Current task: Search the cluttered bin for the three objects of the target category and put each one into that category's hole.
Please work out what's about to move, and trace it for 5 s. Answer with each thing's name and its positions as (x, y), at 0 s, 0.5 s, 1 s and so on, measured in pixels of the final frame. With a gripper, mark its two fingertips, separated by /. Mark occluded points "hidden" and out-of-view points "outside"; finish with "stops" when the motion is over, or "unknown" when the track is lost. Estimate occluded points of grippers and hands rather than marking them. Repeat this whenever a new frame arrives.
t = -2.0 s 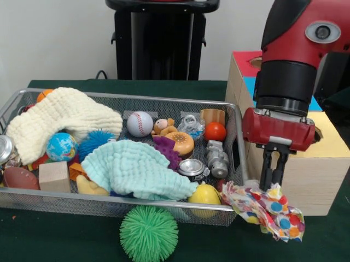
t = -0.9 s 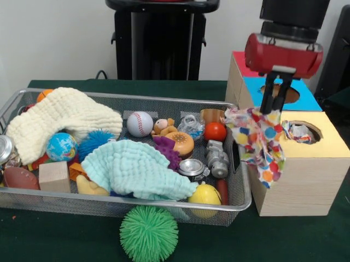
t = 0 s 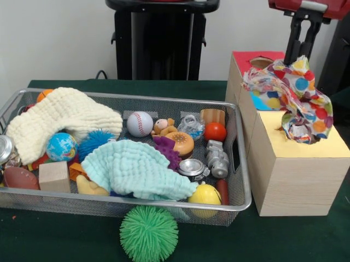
crumpled polka-dot tissue paper: (293, 96) (287, 98) (288, 103) (290, 106) (292, 108) (289, 113) (289, 117) (291, 120) (297, 122) (292, 127) (293, 135)
gripper: (293, 64)/(293, 64) (284, 69)/(284, 69) (285, 78)/(285, 78) (290, 79)/(290, 79) (293, 82)/(293, 82) (289, 91)/(289, 91) (286, 97)/(286, 97) (306, 110)/(306, 110) (313, 117)/(313, 117) (296, 130)/(296, 130) (289, 142)/(289, 142)

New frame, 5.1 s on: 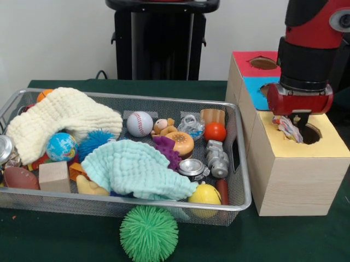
gripper: (290, 145)/(290, 145) (295, 151)/(295, 151) (292, 150)/(292, 150) (286, 145)/(286, 145) (288, 140)/(288, 140) (292, 133)/(292, 133) (294, 128)/(294, 128) (308, 122)/(289, 121) (312, 116)/(289, 114) (304, 109)/(301, 109) (303, 110)/(303, 110)

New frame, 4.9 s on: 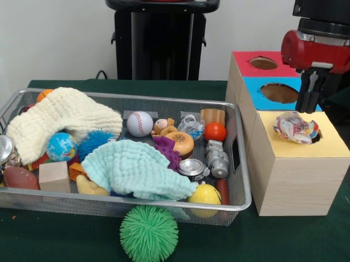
gripper: (303, 109)/(303, 109) (304, 115)/(304, 115) (297, 127)/(297, 127) (291, 136)/(291, 136) (294, 149)/(294, 149) (290, 141)/(290, 141) (295, 115)/(295, 115) (299, 95)/(299, 95) (306, 85)/(306, 85) (307, 83)/(307, 83) (274, 69)/(274, 69)

